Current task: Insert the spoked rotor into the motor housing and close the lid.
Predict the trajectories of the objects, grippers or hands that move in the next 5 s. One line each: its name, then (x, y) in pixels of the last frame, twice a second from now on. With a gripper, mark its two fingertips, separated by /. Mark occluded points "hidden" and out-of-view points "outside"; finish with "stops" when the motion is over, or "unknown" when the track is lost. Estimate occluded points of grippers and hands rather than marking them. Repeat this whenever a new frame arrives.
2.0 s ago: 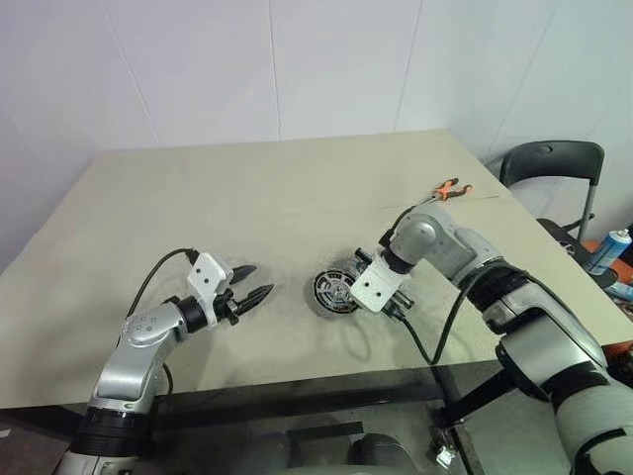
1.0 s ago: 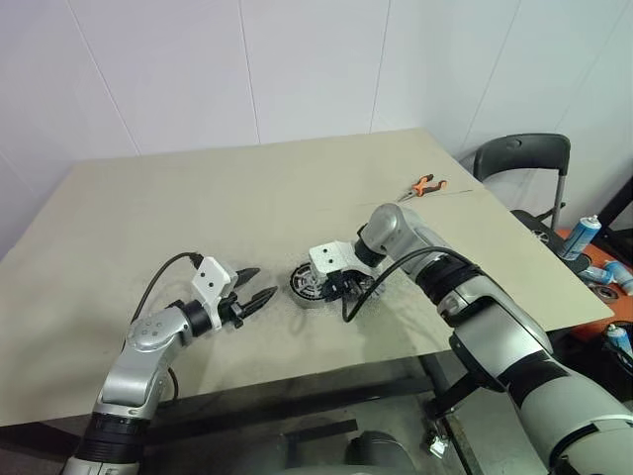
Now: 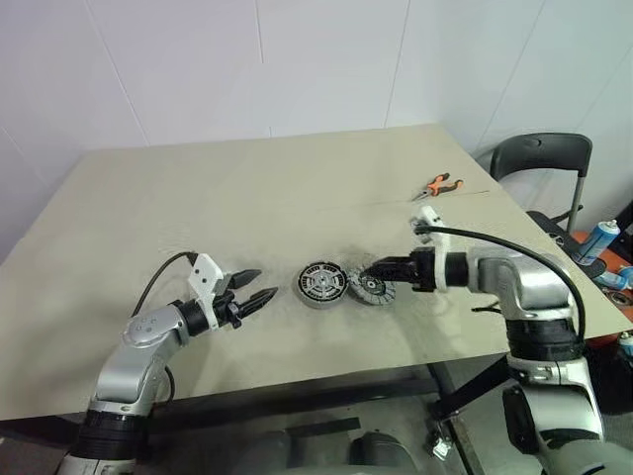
spoked rotor: (322, 281) (321, 281) (320, 281) (317, 280) (312, 278) (306, 278) (311, 278) (318, 278) (318, 278) hidden hidden
round motor housing: (322, 285) (321, 285) (320, 285) (317, 284) (311, 282) (306, 280) (311, 281) stops
grey motor lid: (371, 285) (370, 285) (369, 285) (366, 280) (355, 258) (330, 241) (316, 259) (306, 274) stops
left gripper: (262, 271)/(279, 288) (264, 267)/(280, 285) (264, 266)/(280, 283) (266, 264)/(282, 282) (269, 263)/(285, 280) (270, 264)/(284, 281) (268, 266)/(283, 283) (267, 267)/(283, 284) (267, 261)/(283, 278) (250, 250)/(268, 264) (242, 246)/(260, 258)
right gripper: (371, 264)/(363, 271) (382, 291)/(382, 296) (385, 303)/(390, 309) (378, 295)/(383, 302) (364, 277)/(370, 284) (346, 254)/(351, 262) (336, 257)/(340, 273) (335, 264)/(337, 284) (328, 224)/(318, 245) (315, 237)/(298, 268) (298, 255)/(279, 286)

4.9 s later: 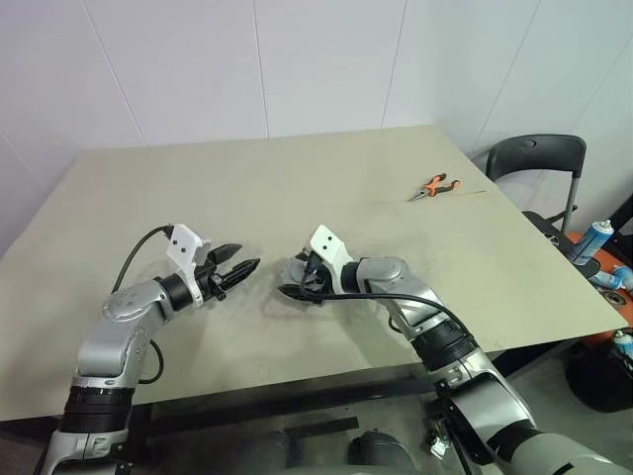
right gripper: (296, 256)/(277, 288) (308, 250)/(287, 278) (305, 255)/(289, 281) (310, 250)/(294, 274) (314, 249)/(297, 272) (318, 254)/(303, 277) (314, 254)/(298, 277) stops

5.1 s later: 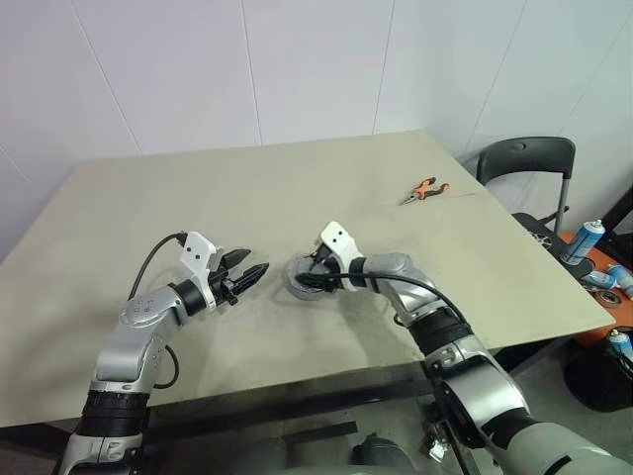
round motor housing: (310, 278) (312, 279) (314, 280) (319, 282) (323, 286) (326, 296) stops
grey motor lid: (310, 273) (312, 274) (314, 275) (319, 277) (323, 281) (326, 292) (323, 294) (321, 294) (319, 294) (322, 291) (324, 289)
left gripper: (251, 250)/(269, 263) (261, 246)/(279, 259) (271, 242)/(289, 256) (287, 241)/(305, 255) (298, 245)/(314, 259) (301, 248)/(318, 262) (300, 251)/(317, 265) stops
right gripper: (311, 254)/(295, 277) (312, 255)/(297, 279) (314, 256)/(299, 281) (317, 257)/(303, 283) (318, 261)/(307, 288) (322, 273)/(312, 301) (321, 274)/(310, 300) (318, 274)/(307, 299) (315, 274)/(304, 299) (319, 272)/(307, 296) (322, 269)/(310, 293)

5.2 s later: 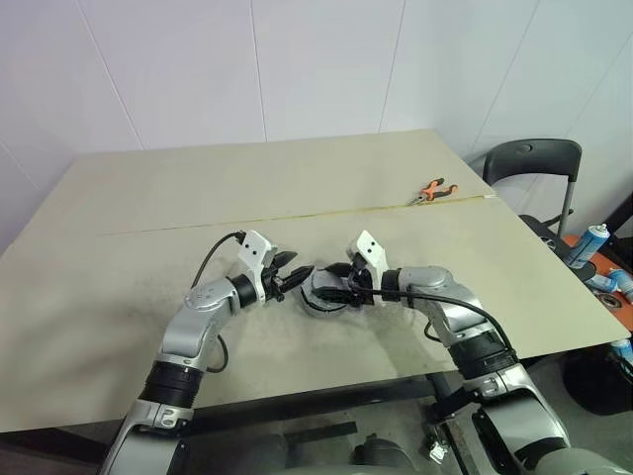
left gripper: (298, 253)/(315, 266) (297, 254)/(315, 267) (297, 254)/(315, 267) (297, 255)/(314, 267) (296, 257)/(313, 269) (296, 256)/(313, 269) (296, 257)/(313, 270) (314, 268)/(325, 275) (321, 274)/(328, 278) stops

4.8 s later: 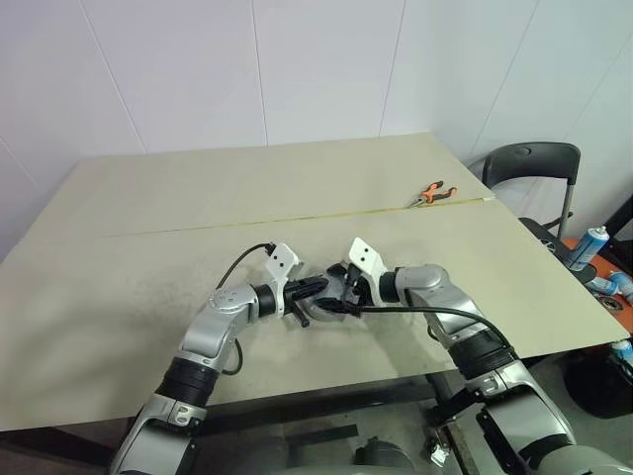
round motor housing: (325, 299) (326, 298) (326, 298) (323, 297) (325, 297) (325, 297) (321, 295) (317, 291) (315, 288) (309, 287) (306, 279)
grey motor lid: (325, 294) (326, 293) (327, 293) (324, 292) (325, 292) (326, 292) (321, 290) (317, 285) (315, 282) (309, 283) (306, 275)
left gripper: (322, 277)/(328, 281) (320, 276)/(327, 281) (320, 276)/(327, 279) (315, 276)/(321, 280) (300, 281)/(306, 285) (300, 279)/(307, 282) (296, 277)/(303, 280) (296, 274)/(302, 276) (295, 271)/(302, 273) (274, 213)/(274, 219) (250, 194)/(246, 203)
right gripper: (326, 270)/(314, 302) (333, 257)/(318, 282) (353, 292)/(354, 299) (343, 302)/(348, 307) (332, 295)/(338, 303) (330, 303)/(335, 310) (316, 293)/(323, 302) (314, 280)/(321, 290) (315, 273)/(321, 285) (310, 270)/(317, 283) (308, 261)/(315, 275)

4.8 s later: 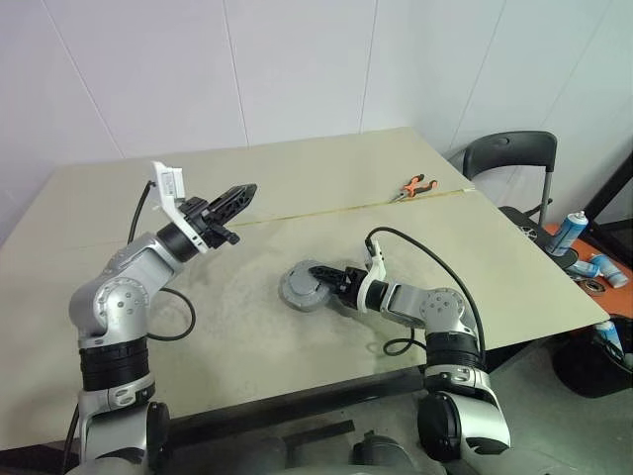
round motor housing: (307, 287) (305, 266) (294, 240) (288, 228) (286, 230) (283, 233) (283, 232) (287, 230) (284, 228) (221, 229) (147, 234)
grey motor lid: (307, 283) (305, 262) (294, 236) (288, 223) (286, 225) (282, 228) (282, 228) (286, 225) (284, 223) (221, 225) (146, 230)
left gripper: (257, 184)/(253, 192) (240, 210)/(236, 219) (235, 222)/(231, 234) (256, 213)/(252, 230) (273, 213)/(268, 232) (282, 217)/(276, 236) (285, 215)/(279, 234) (285, 212)/(279, 232) (281, 211)/(275, 230) (220, 212)/(217, 232) (147, 217)/(147, 237)
right gripper: (308, 269)/(315, 282) (308, 249)/(315, 263) (298, 221)/(306, 238) (292, 206)/(300, 225) (289, 209)/(297, 228) (285, 213)/(293, 230) (286, 212)/(294, 230) (285, 207)/(295, 228) (286, 204)/(298, 227) (291, 208)/(303, 229) (291, 212)/(305, 232)

